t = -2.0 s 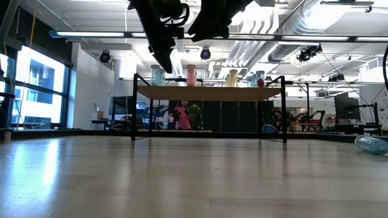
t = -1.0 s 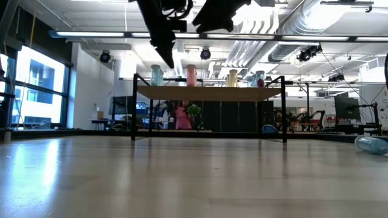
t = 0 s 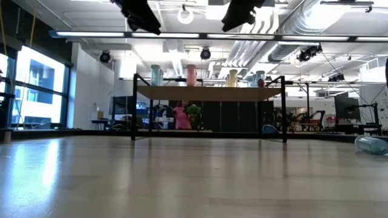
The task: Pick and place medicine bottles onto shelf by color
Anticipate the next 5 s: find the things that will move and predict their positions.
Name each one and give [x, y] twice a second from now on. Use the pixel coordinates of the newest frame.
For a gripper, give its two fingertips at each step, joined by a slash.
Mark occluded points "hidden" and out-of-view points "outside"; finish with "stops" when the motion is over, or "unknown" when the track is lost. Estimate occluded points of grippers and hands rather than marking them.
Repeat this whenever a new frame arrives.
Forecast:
robot's left gripper: [160, 33]/[159, 27] [157, 34]/[155, 27] [159, 31]/[156, 23] [158, 30]/[156, 21] [158, 31]/[156, 20] [156, 25]/[154, 12] [155, 21]/[152, 6] [158, 15]/outside stops
robot's right gripper: [224, 24]/[224, 31] [252, 47]/[252, 53] [317, 49]/[314, 59] outside outside outside outside outside outside outside outside

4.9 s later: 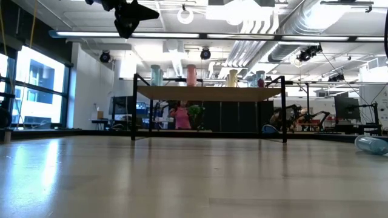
yellow medicine bottle: hidden hidden [226, 62] [223, 55] [235, 45] [236, 53] [237, 60] [238, 67] [238, 75] stops
robot's left gripper: [158, 15]/outside [158, 15]/[155, 0] [161, 29]/[161, 20] [161, 32]/[161, 25] [161, 32]/[161, 26] [159, 36]/[159, 29] [157, 39]/[157, 32] [157, 40]/[157, 33] stops
robot's right gripper: outside outside [236, 46]/[238, 57] [228, 42]/[230, 48] [239, 36]/[242, 41] [239, 26]/[242, 31] [241, 42]/[245, 46] [239, 59]/[242, 63] [238, 66]/[241, 69] stops

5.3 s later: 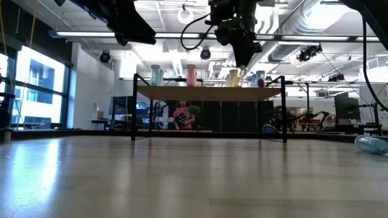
robot's right gripper: [239, 67]/[243, 69] [238, 67]/[241, 70] [238, 69]/[242, 71] [237, 69]/[240, 72] [236, 68]/[239, 71] [236, 68]/[239, 71] [234, 68]/[239, 72] [235, 68]/[239, 71] [232, 61]/[236, 65] [231, 33]/[234, 39] [263, 46]/[267, 51]

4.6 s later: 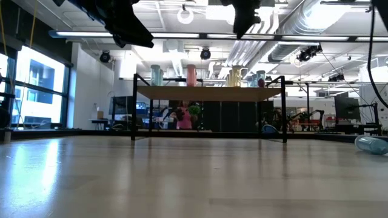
blue medicine bottle: [372, 145] [372, 145] [372, 145] [372, 145] [372, 145] [372, 145] [370, 145] [362, 144] [328, 125] [258, 80] [215, 32]
robot's left gripper: [153, 46]/[152, 40] [153, 46]/[152, 40] [153, 46]/[152, 40] [153, 46]/[152, 40] [153, 46]/[152, 41] [153, 46]/[152, 41] [153, 45]/[152, 41] [153, 46]/[152, 41] [153, 46]/[152, 40] [152, 48]/[153, 41] [159, 32]/[157, 18]
robot's right gripper: [236, 33]/[239, 39] [270, 48]/[275, 53] [317, 76]/[330, 81] [336, 94]/[352, 100] [357, 114]/[381, 117] [356, 123]/[380, 127] [364, 143]/outside [362, 155]/[382, 155] [321, 141]/[330, 143] [245, 93]/[250, 100] [204, 26]/[205, 34]

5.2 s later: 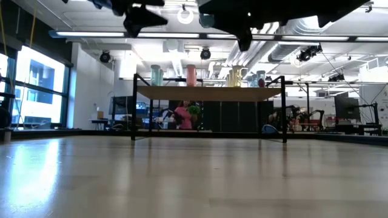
blue medicine bottle: [206, 12] [205, 5] [204, 0] [204, 0] [204, 0] [204, 0] [204, 3] [203, 9] [202, 16] [199, 24] [199, 26]
robot's left gripper: [166, 22]/[164, 6] [197, 7]/outside outside outside outside outside outside [207, 5]/outside [205, 17]/[204, 10] [203, 26]/[202, 19] [201, 29]/[201, 23]
robot's right gripper: [200, 12]/[200, 20] outside/[198, 3] outside outside outside outside outside/[198, 5] [207, 12]/[207, 23] outside outside outside

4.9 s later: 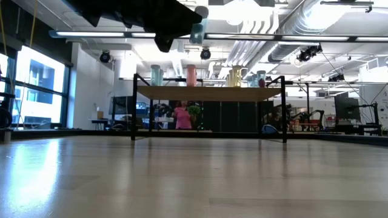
blue medicine bottle: [199, 25] [198, 31] [199, 30] [201, 27] [201, 27] [200, 51] [198, 96] [184, 145] [173, 153] stops
robot's left gripper: [202, 28]/[201, 21] [201, 32]/[201, 26] [201, 34]/[200, 28] [203, 27]/[203, 21] [203, 27]/[203, 21] [203, 27]/[203, 21] [203, 28]/[202, 21] [200, 38]/[199, 28] [183, 64]/[180, 51] [177, 30]/[176, 5] [175, 56]/[184, 31]
robot's right gripper: outside [206, 2]/[205, 16] [199, 10]/[198, 23] [198, 9]/[197, 23] [198, 10]/[197, 20] [198, 11]/[197, 20] [198, 11]/[197, 20] [199, 13]/[199, 21] [199, 16]/[199, 26] [204, 21]/[206, 28] [211, 12]/[213, 20]

